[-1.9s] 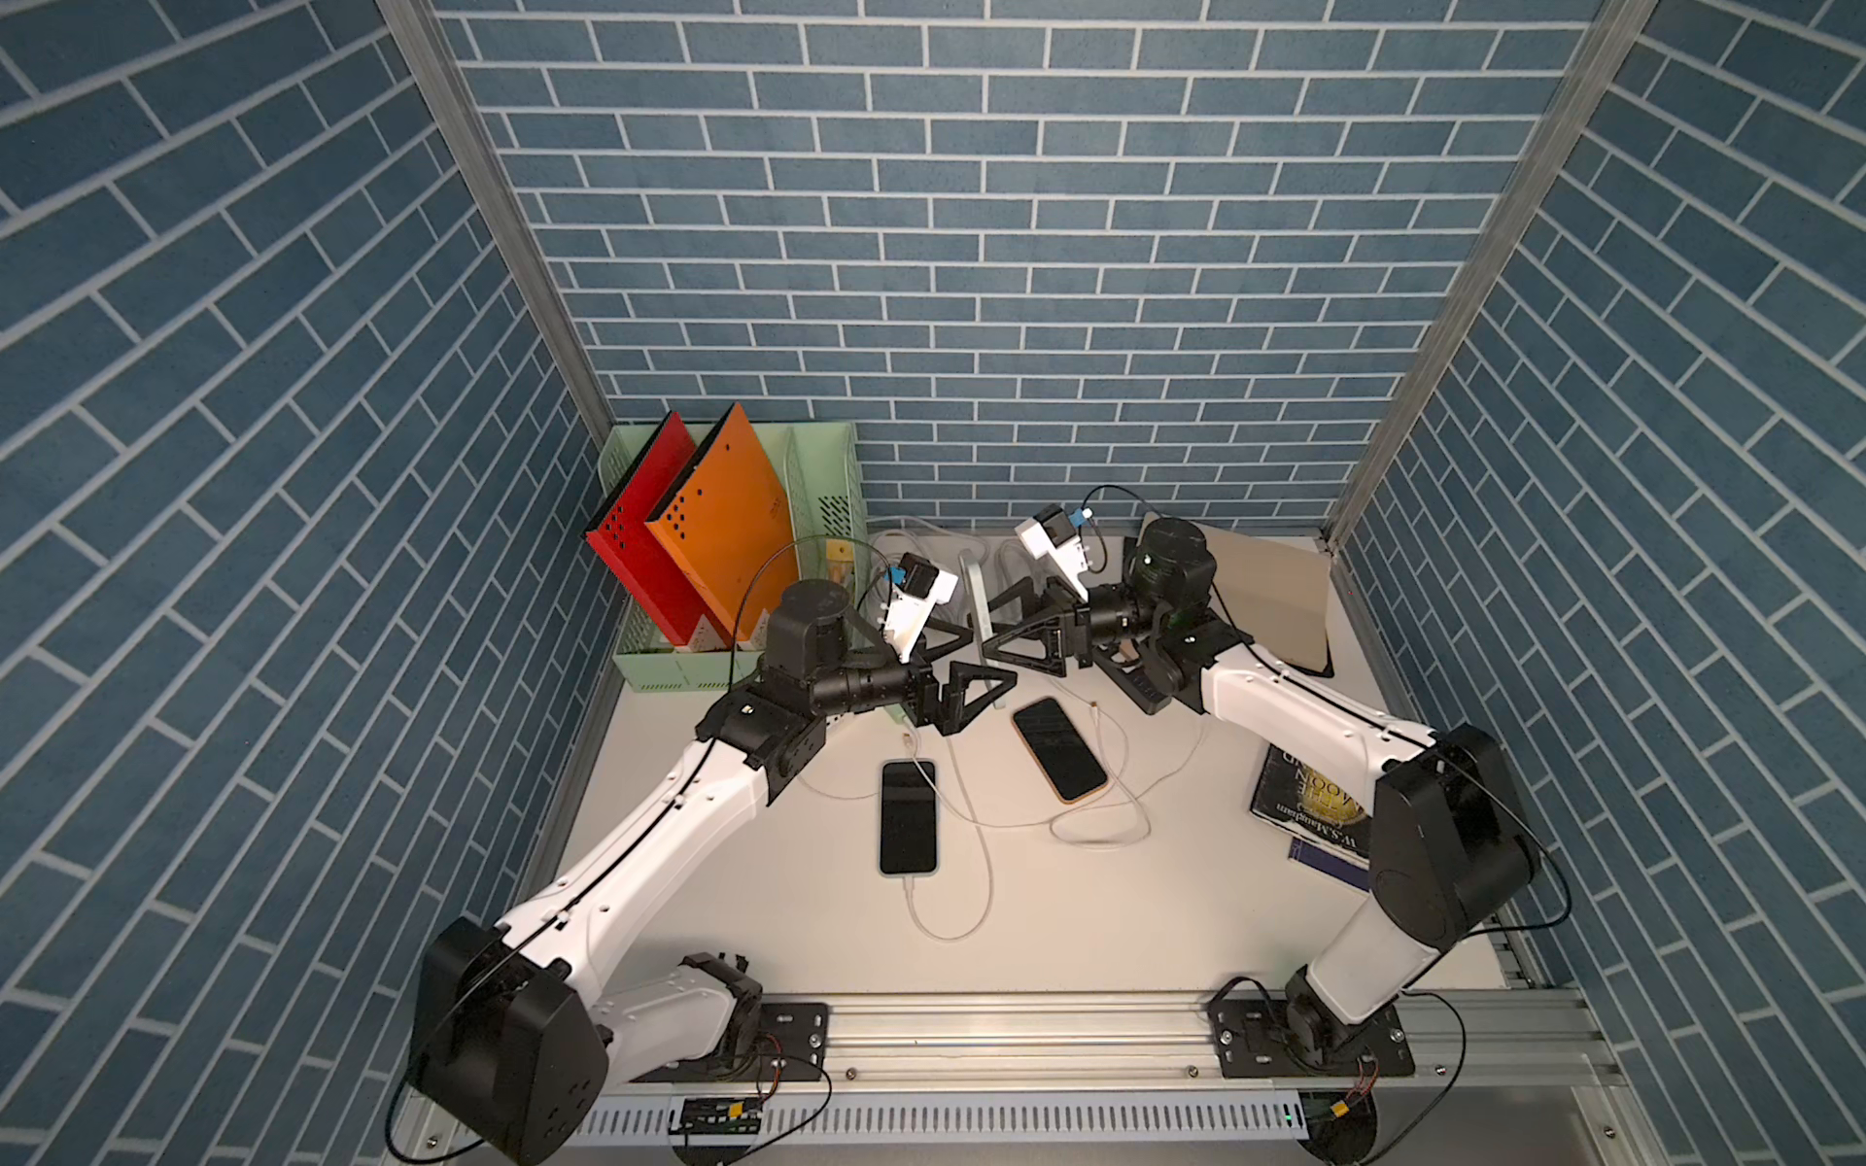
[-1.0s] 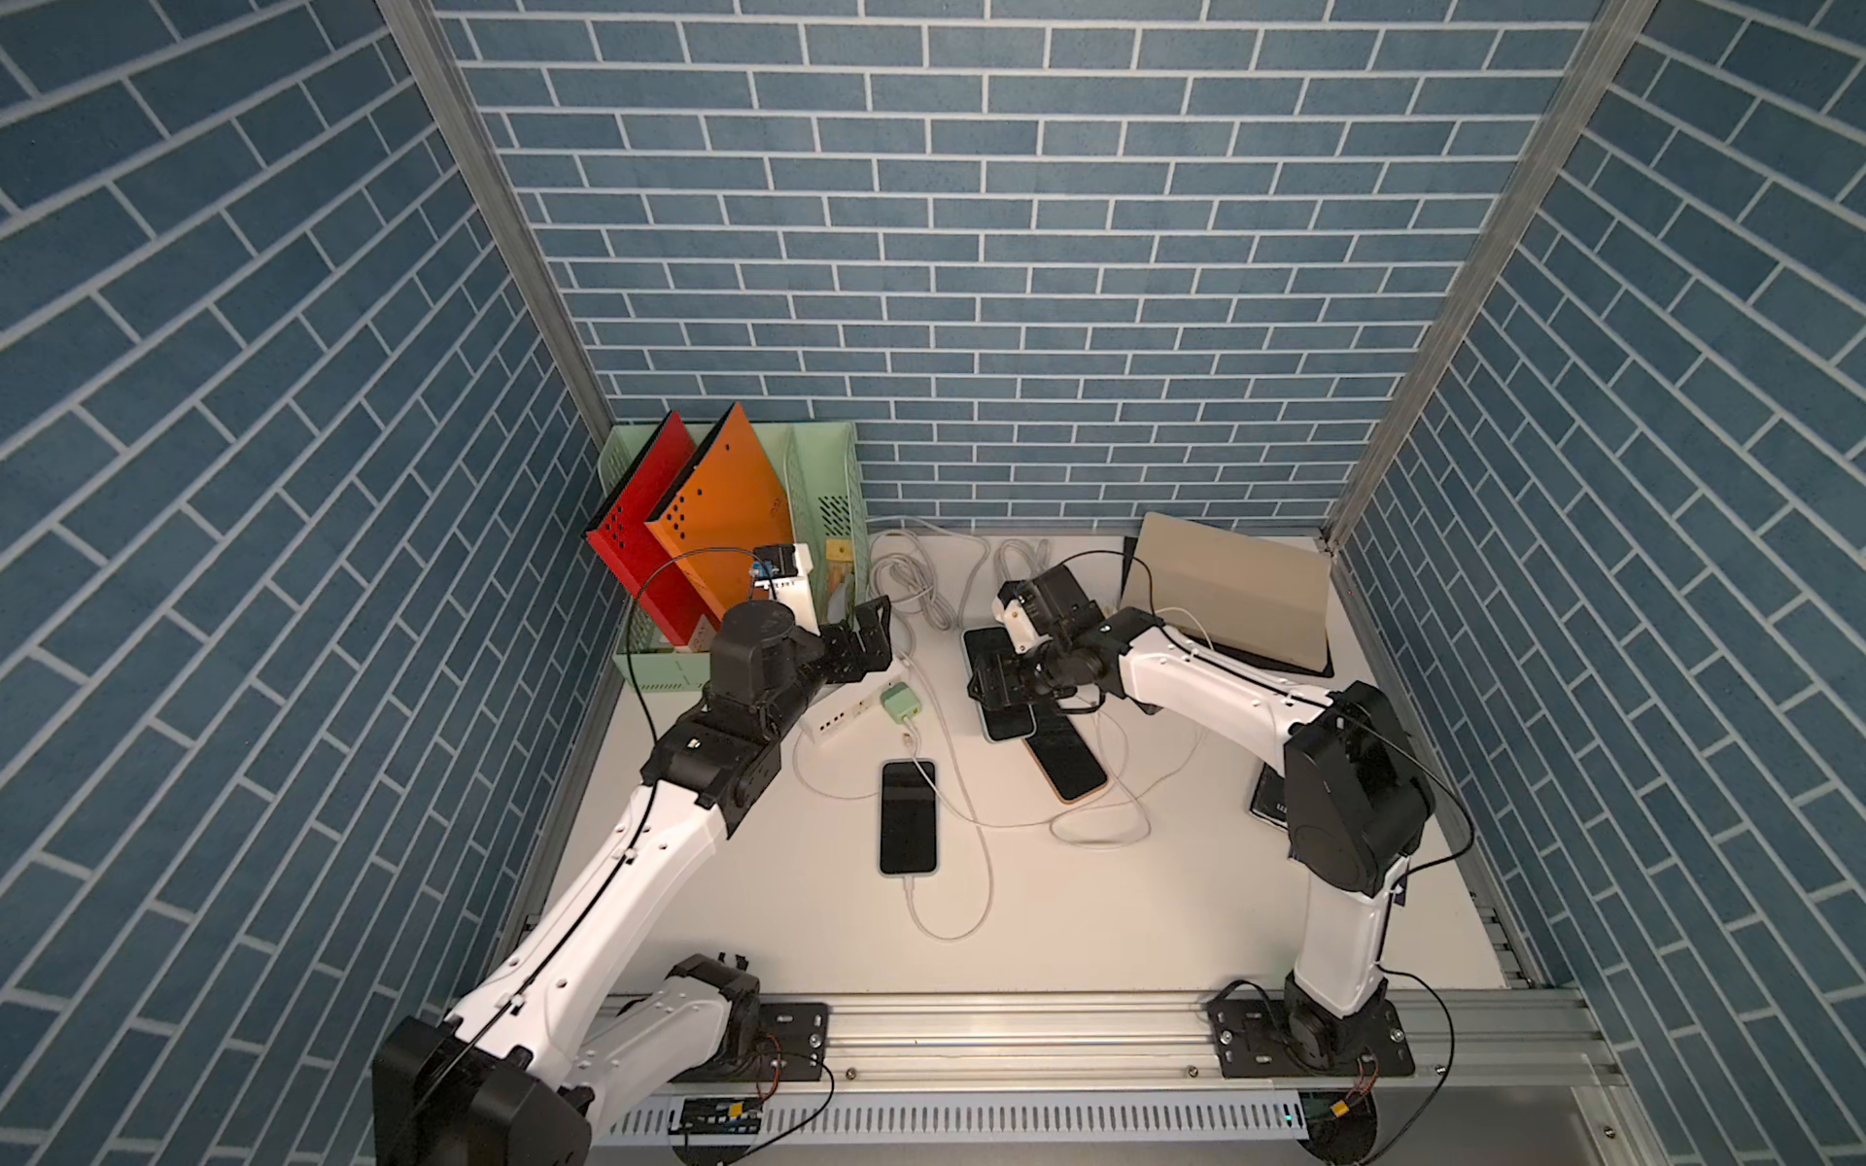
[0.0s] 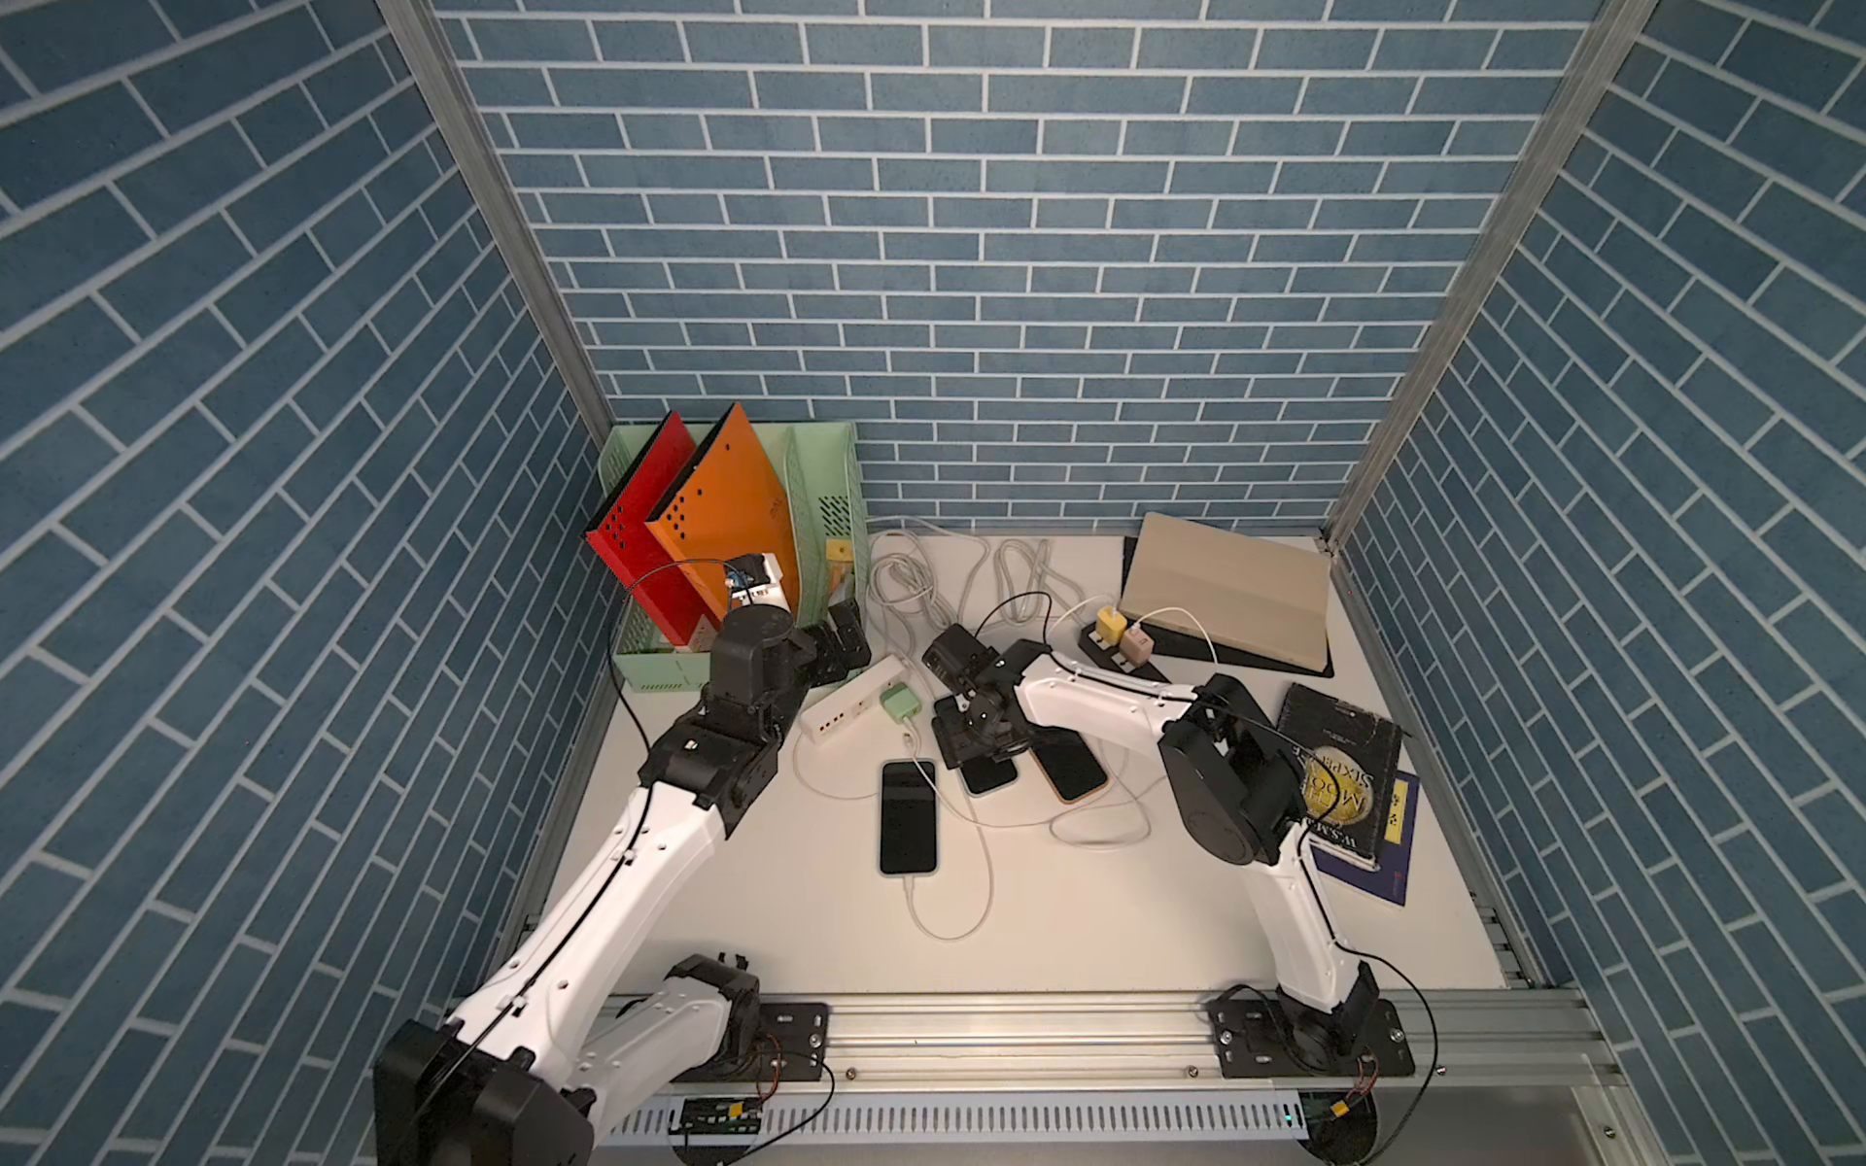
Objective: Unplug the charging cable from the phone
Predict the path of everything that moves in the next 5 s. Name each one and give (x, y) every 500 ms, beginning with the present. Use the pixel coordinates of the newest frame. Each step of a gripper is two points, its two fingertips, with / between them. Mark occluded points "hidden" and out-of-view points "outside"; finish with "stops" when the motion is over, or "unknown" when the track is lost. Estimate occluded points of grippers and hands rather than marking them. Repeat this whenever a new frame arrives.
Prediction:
black phone with pale case: (907, 816) (907, 816) (907, 816) (907, 816) (907, 816) (907, 812) (907, 805) (904, 779) (904, 703) (895, 656) (895, 644)
white charging cable: (939, 834) (939, 834) (939, 834) (939, 834) (939, 834) (938, 832) (937, 828) (933, 819) (924, 796) (910, 781) (907, 775)
robot's left gripper: (780, 624)/(855, 604) (783, 675)/(856, 647) (836, 778)/(911, 760) (858, 836)/(934, 830) (881, 827)/(955, 831) (878, 828)/(950, 834) (885, 826)/(943, 830) (867, 787)/(928, 786) (858, 724)/(922, 719) (856, 679)/(917, 672) (858, 666)/(919, 659)
robot's right gripper: (950, 752)/(999, 735) (942, 707)/(1006, 693) (978, 679)/(1042, 673) (984, 677)/(1048, 672) (990, 684)/(1053, 679) (989, 682)/(1052, 677) (987, 679)/(1050, 675) (988, 659)/(1050, 655) (984, 654)/(1039, 647) (985, 683)/(1025, 664) (959, 728)/(979, 710)

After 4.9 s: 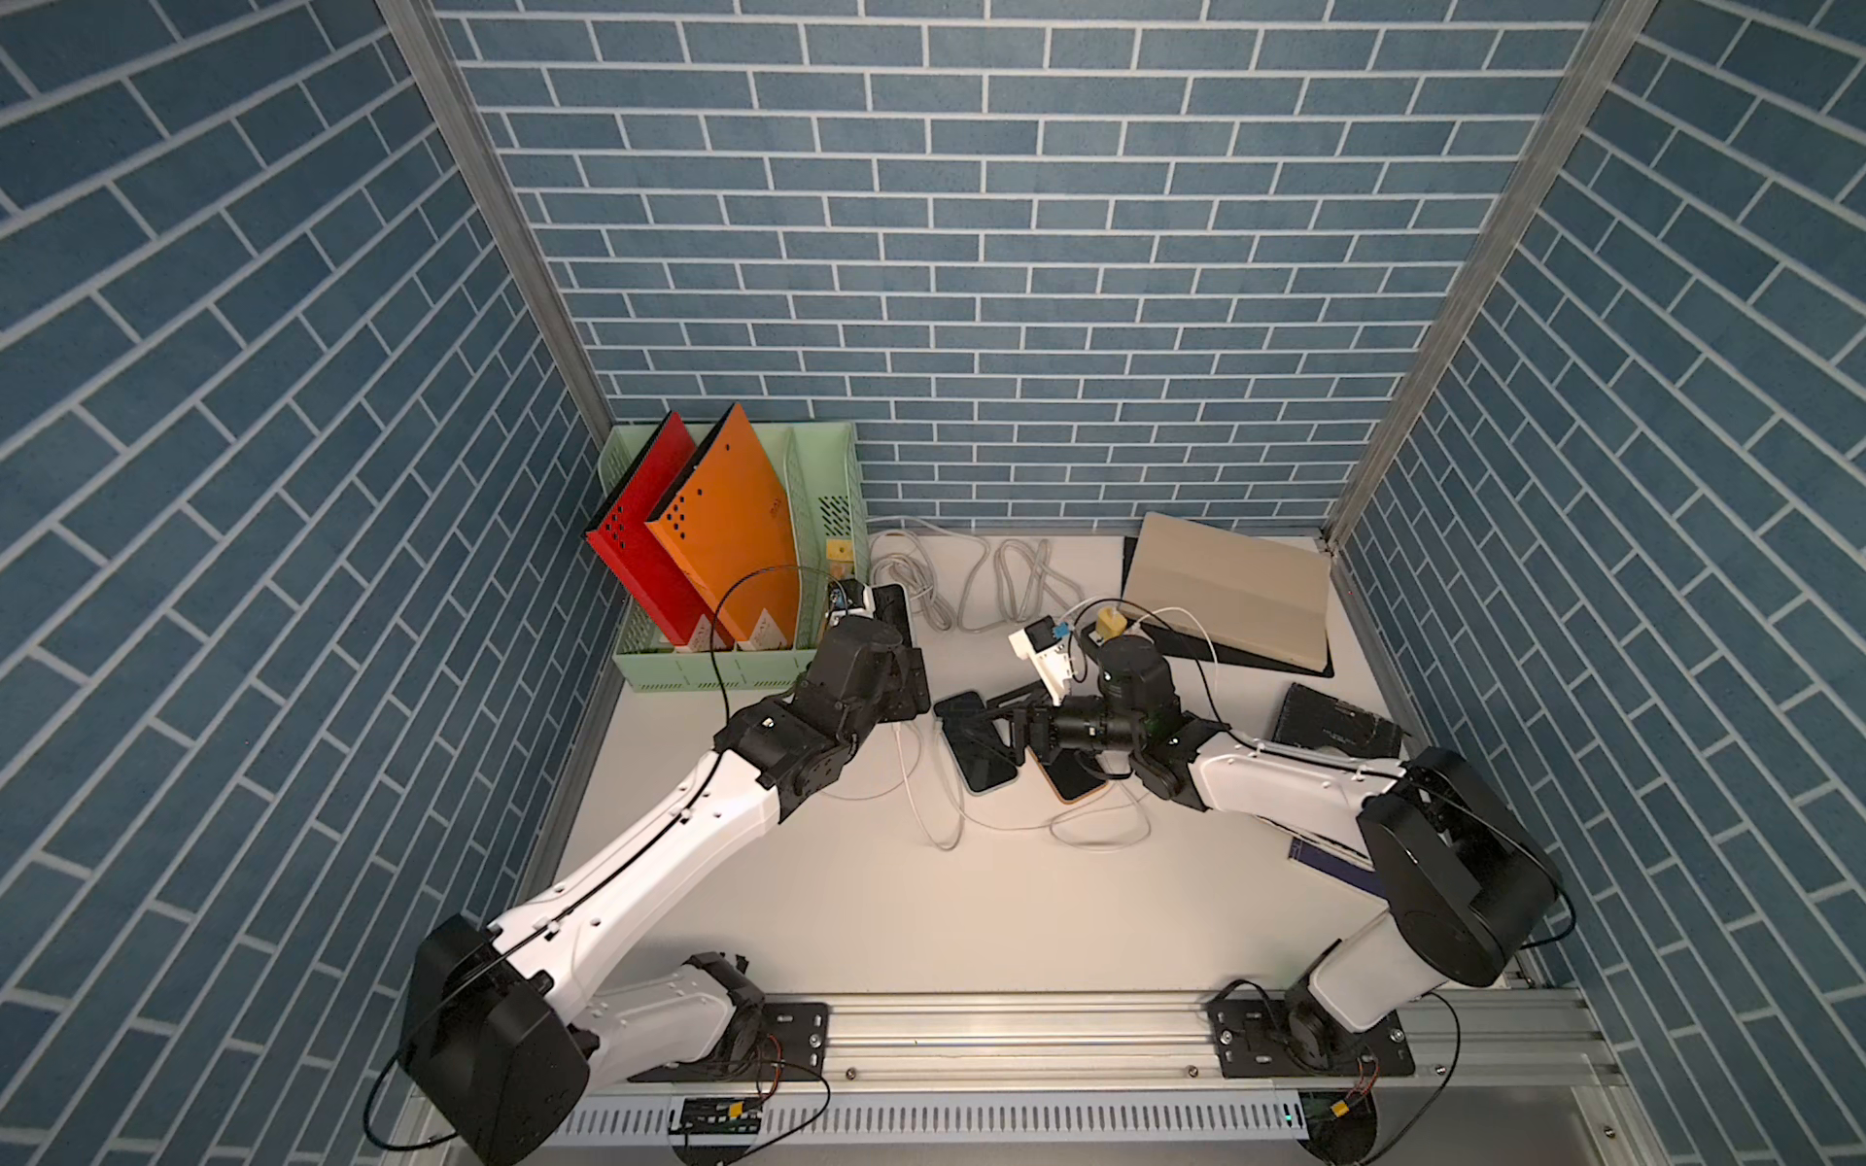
black phone with pale case: (895, 644) (895, 641) (892, 637) (892, 631) (888, 625) (879, 619) (869, 615) (854, 606) (864, 683) (874, 759) (879, 810)
robot's left gripper: (857, 666)/(919, 660) (858, 664)/(919, 657) (853, 660)/(915, 652) (856, 654)/(917, 646) (851, 649)/(912, 640) (846, 644)/(906, 632) (837, 642)/(897, 628) (824, 635)/(885, 619) (822, 667)/(882, 651) (836, 767)/(894, 750) (852, 846)/(911, 832)
robot's right gripper: (964, 725)/(988, 706) (930, 738)/(943, 726) (906, 750)/(916, 742) (897, 749)/(903, 744) (898, 750)/(902, 746) (898, 750)/(900, 748) (900, 753)/(901, 752) (899, 760)/(909, 752) (919, 715)/(948, 705) (976, 666)/(1019, 664) (992, 658)/(1037, 659)

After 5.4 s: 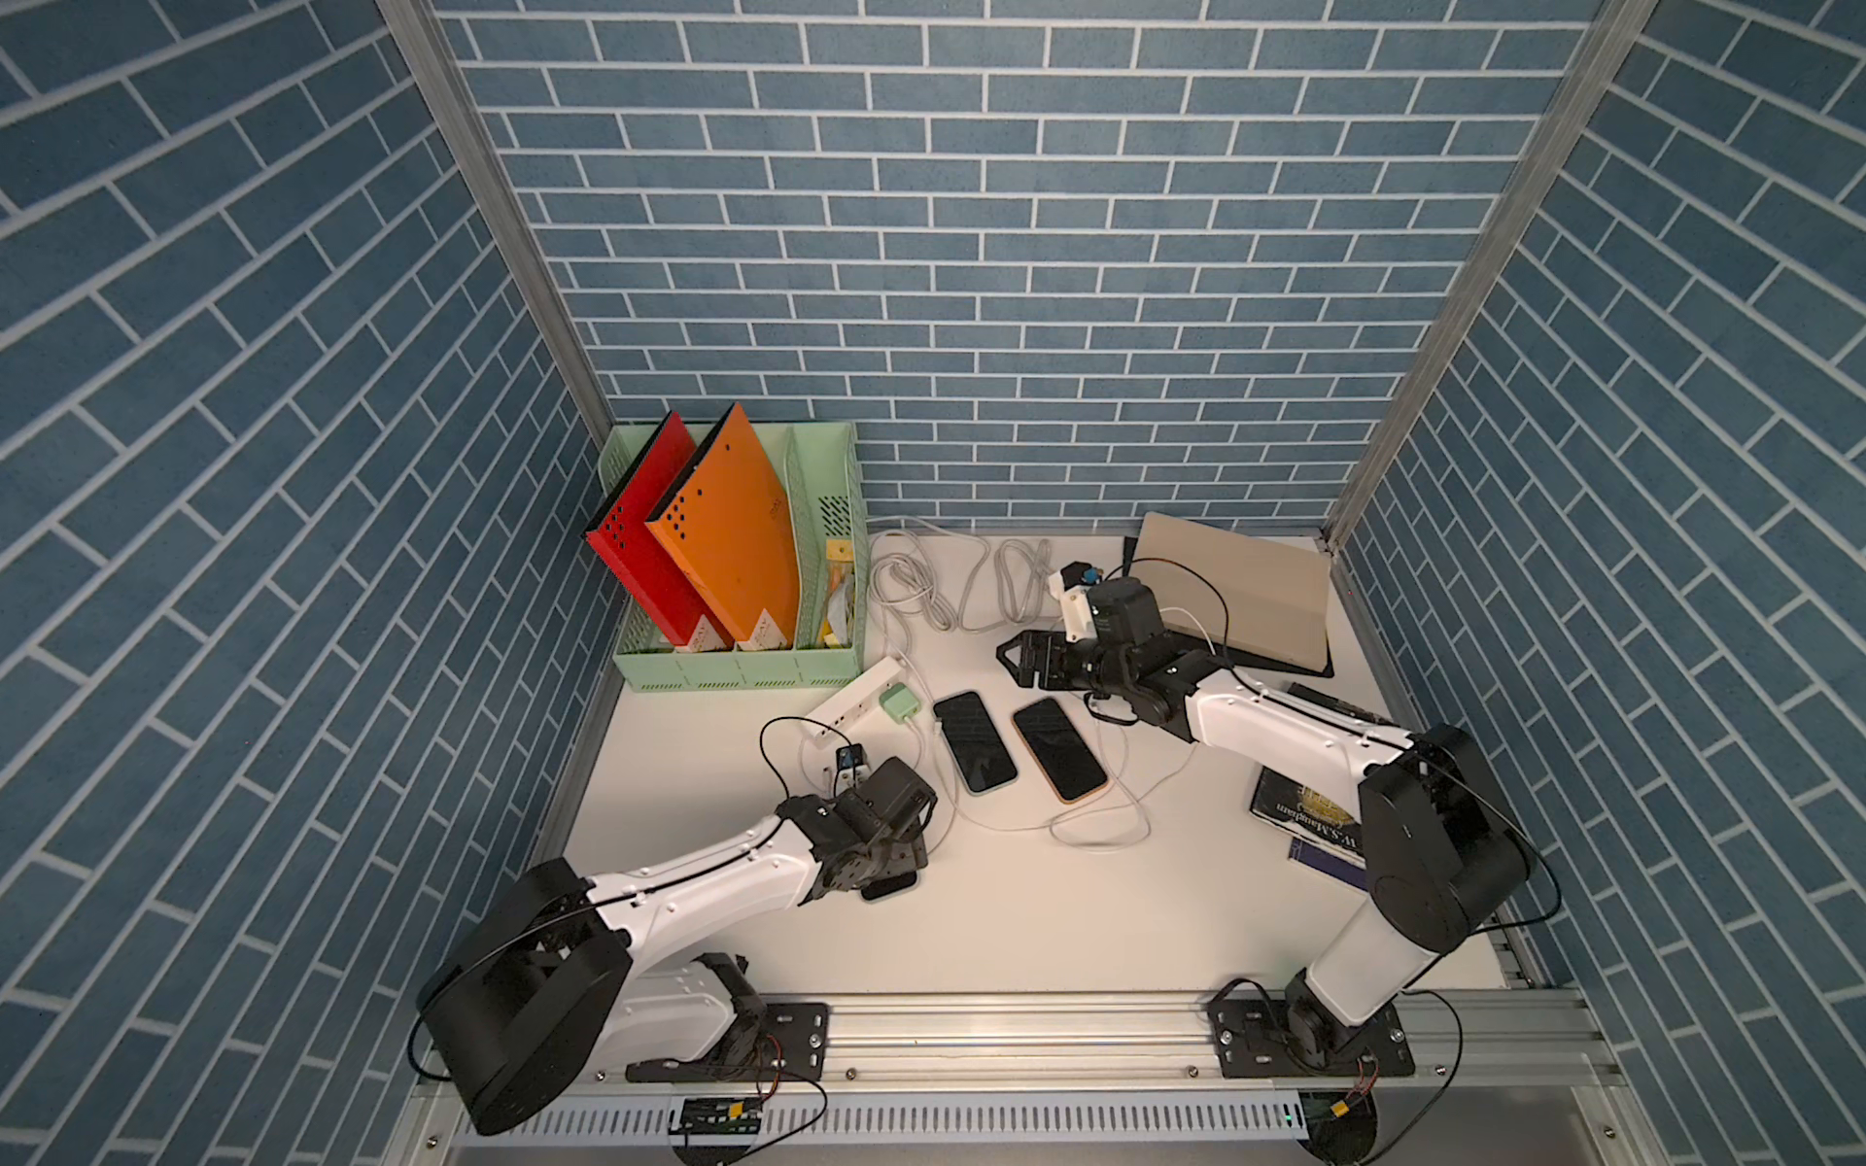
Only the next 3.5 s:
robot's left gripper: (855, 857)/(913, 843) (852, 854)/(912, 840) (849, 761)/(925, 753) (767, 687)/(846, 674) (711, 729)/(792, 716) (722, 694)/(799, 689) (720, 678)/(795, 672) (721, 676)/(795, 671)
robot's right gripper: (999, 651)/(1045, 653) (1016, 640)/(1066, 644) (1072, 614)/(1133, 616) (1165, 640)/(1241, 641) (1209, 686)/(1284, 687) (1225, 684)/(1300, 687) stops

